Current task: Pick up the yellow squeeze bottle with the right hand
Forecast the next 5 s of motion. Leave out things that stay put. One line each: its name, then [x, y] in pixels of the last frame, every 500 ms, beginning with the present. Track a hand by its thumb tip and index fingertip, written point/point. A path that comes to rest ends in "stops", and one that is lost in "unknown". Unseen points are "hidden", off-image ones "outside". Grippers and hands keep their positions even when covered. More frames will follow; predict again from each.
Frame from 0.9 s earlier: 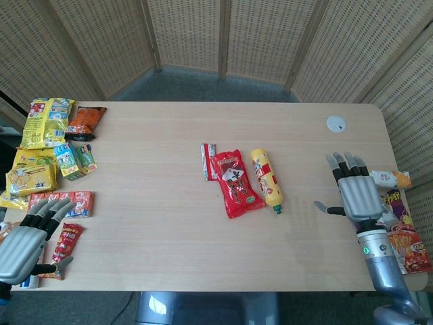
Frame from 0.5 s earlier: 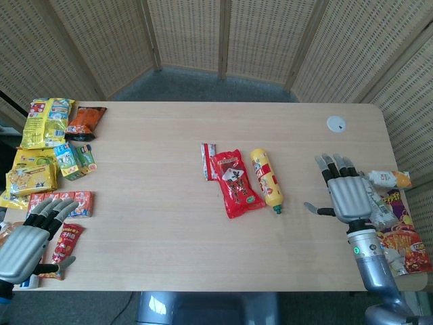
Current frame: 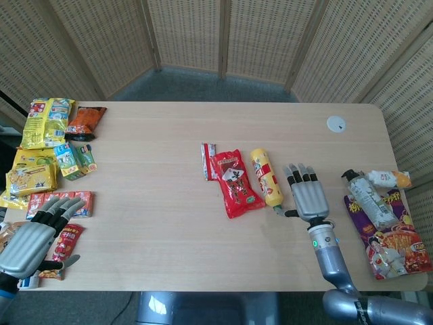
yellow squeeze bottle: [267, 179] [267, 179] [267, 179] [267, 179] [269, 178] [276, 172] [276, 171] [271, 173] [267, 176] [265, 166] [262, 157]
left robot hand: [79, 256]/[85, 202] [77, 257]/[82, 201] [75, 257]/[78, 202] [74, 258]/[77, 204] [73, 261]/[76, 204] [72, 261]/[75, 205] [76, 261]/[80, 205] [65, 265]/[67, 207] [65, 263]/[66, 207] [64, 262]/[64, 206] [68, 264]/[68, 207]
right robot hand: [276, 210]/[285, 167] [260, 204]/[268, 166] [252, 199]/[260, 162] [256, 202]/[261, 164] [271, 200]/[276, 162] [283, 191]/[289, 153] [275, 193]/[280, 156] [267, 188]/[270, 154] [265, 189]/[262, 160] [264, 180]/[262, 151] [259, 170]/[259, 137]

